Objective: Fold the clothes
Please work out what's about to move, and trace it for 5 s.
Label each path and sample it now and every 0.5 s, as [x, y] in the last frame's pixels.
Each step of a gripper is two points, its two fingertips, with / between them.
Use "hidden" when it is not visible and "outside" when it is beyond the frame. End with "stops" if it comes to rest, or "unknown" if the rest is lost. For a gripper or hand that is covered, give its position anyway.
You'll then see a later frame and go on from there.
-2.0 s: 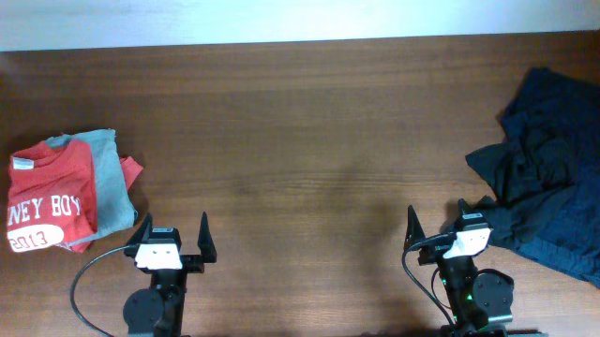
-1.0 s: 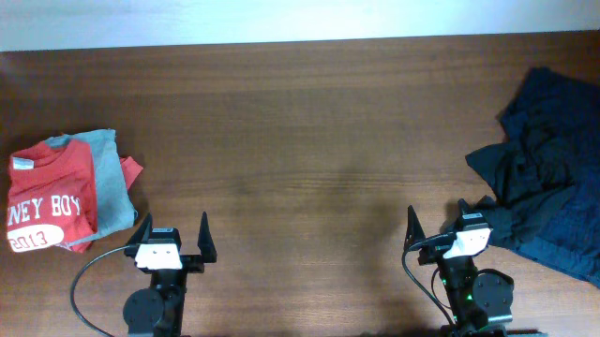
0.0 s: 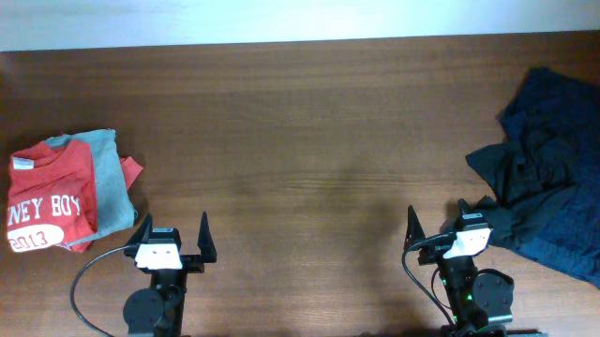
dark T-shirt with white logo: [525, 183] [525, 183] [525, 183] [522, 185] [498, 174] [460, 155] [417, 144] [377, 156] stops
robot's left gripper: [150, 217]/[202, 216] [150, 219]/[202, 219] [138, 190]/[194, 190] [137, 177]/[193, 176] [137, 177]/[193, 176] [137, 177]/[193, 176] [137, 177]/[193, 176] [136, 175]/[193, 174] [139, 175]/[194, 174] [149, 177]/[203, 178] [204, 180]/[255, 198]
robot's right gripper: [412, 207]/[459, 201] [423, 207]/[473, 206] [439, 200]/[494, 202] [441, 178]/[493, 185] [469, 206]/[508, 225] [478, 198]/[478, 199] [336, 175]/[350, 163] [382, 166]/[405, 156] [393, 180]/[423, 170] [437, 174]/[481, 177] [460, 178]/[509, 189]

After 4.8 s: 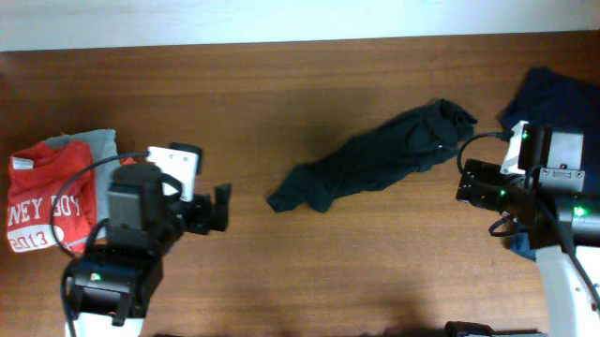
dark T-shirt with white logo: [377, 156] [377, 156] [378, 156] [379, 155] [364, 145] [321, 157] [295, 165] [295, 165] [295, 165] [298, 165] [307, 169]
robot's left gripper: [177, 178]/[229, 187] [257, 171]/[301, 196] [281, 176]/[317, 198] [298, 190]/[299, 191] [272, 139]/[273, 139] [263, 137]/[264, 137] [263, 138]/[264, 138] [263, 140]/[263, 140] [263, 140]/[263, 140] [262, 141]/[262, 141] [216, 142]/[217, 142]
robot's right gripper: [465, 177]/[514, 189] [454, 179]/[501, 189] [452, 179]/[499, 189] [452, 179]/[499, 189] [450, 179]/[496, 189] [393, 163]/[430, 162] [323, 158]/[348, 150] [319, 163]/[342, 157] [321, 162]/[339, 157] [341, 167]/[342, 167] [449, 128]/[449, 128]

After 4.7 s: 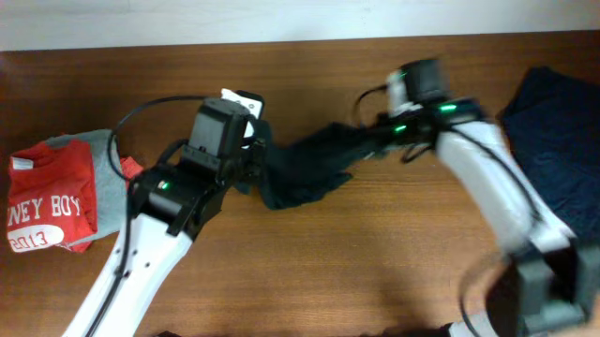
dark T-shirt with white logo: [300, 165] [311, 172] [322, 179] [324, 171] [319, 171] [319, 171] [319, 171] [319, 171] [321, 173] [325, 176] [334, 178]
robot's left gripper: [247, 140]/[247, 141] [195, 149]/[196, 150] [189, 151]/[189, 151] [197, 84]/[240, 87] [192, 166]/[238, 172] [219, 217]/[249, 217] [222, 215]/[253, 214] [219, 215]/[256, 214] [219, 215]/[256, 214] [218, 218]/[257, 214] [223, 224]/[261, 219]
robot's right gripper: [385, 133]/[385, 133] [474, 138]/[474, 138] [487, 147]/[487, 147] [426, 99]/[456, 102] [441, 161]/[474, 165] [426, 188]/[455, 191] [410, 202]/[432, 205] [408, 204]/[433, 207] [428, 209]/[429, 209] [444, 220]/[444, 220] [461, 223]/[461, 224]

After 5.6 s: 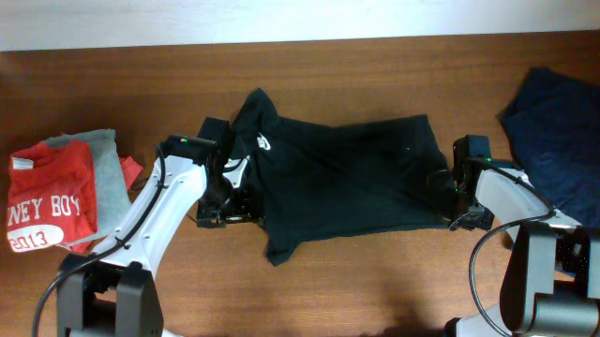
robot's left gripper: [227, 224]/[265, 220] [220, 223]/[255, 218] [226, 222]/[258, 216] [239, 214]/[266, 208] [255, 217]/[263, 216] [205, 199]/[205, 199] [201, 206]/[213, 203] [231, 222]/[253, 217] [264, 223]/[285, 218] [278, 230]/[297, 227] [277, 231]/[297, 227]

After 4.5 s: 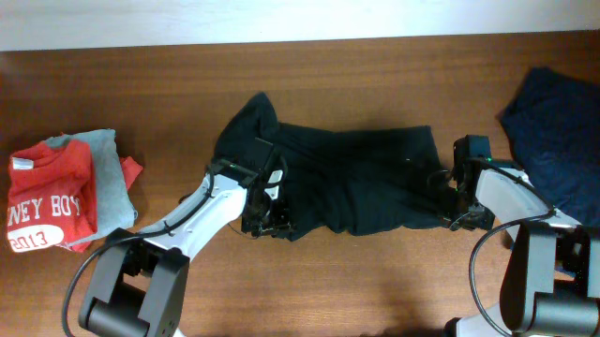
dark T-shirt with white logo: [328, 175] [328, 175] [328, 175] [328, 175] [326, 170] [317, 174] [307, 174] [305, 58] [308, 115] [322, 155] [323, 158]
robot's left gripper: [279, 230]/[297, 227] [277, 231]/[296, 227] [282, 234]/[290, 232] [278, 236]/[278, 236] [228, 175]/[228, 175] [166, 156]/[166, 156] [161, 95]/[161, 95] [150, 17]/[150, 17] [194, 154]/[194, 154] [203, 200]/[203, 200] [211, 238]/[211, 238]
robot's right gripper: [463, 224]/[463, 224] [463, 224]/[463, 224] [463, 225]/[463, 225] [463, 225]/[463, 225] [476, 193]/[476, 193] [532, 161]/[533, 161] [508, 114]/[509, 114] [487, 54]/[487, 54] [466, 150]/[467, 150] [450, 213]/[451, 213] [450, 215]/[450, 215]

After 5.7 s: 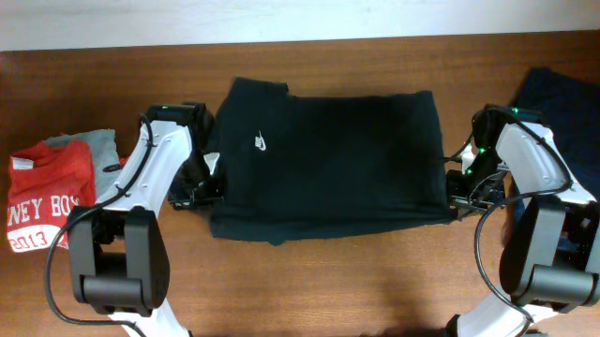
robot's left gripper: [210, 219]/[210, 219] [212, 189]/[212, 189] [207, 210]/[207, 210] [191, 211]/[191, 211] [191, 184]/[191, 184] [192, 170]/[192, 170] [207, 164]/[207, 164] [195, 161]/[219, 153] [211, 192]/[233, 186] [224, 198]/[227, 197] [241, 149]/[241, 149]
robot's right gripper: [457, 216]/[458, 216] [454, 192]/[454, 192] [458, 207]/[459, 207] [470, 210]/[470, 211] [452, 183]/[453, 183] [451, 173]/[451, 173] [449, 171]/[450, 171] [438, 168]/[456, 171] [434, 173]/[452, 175] stops

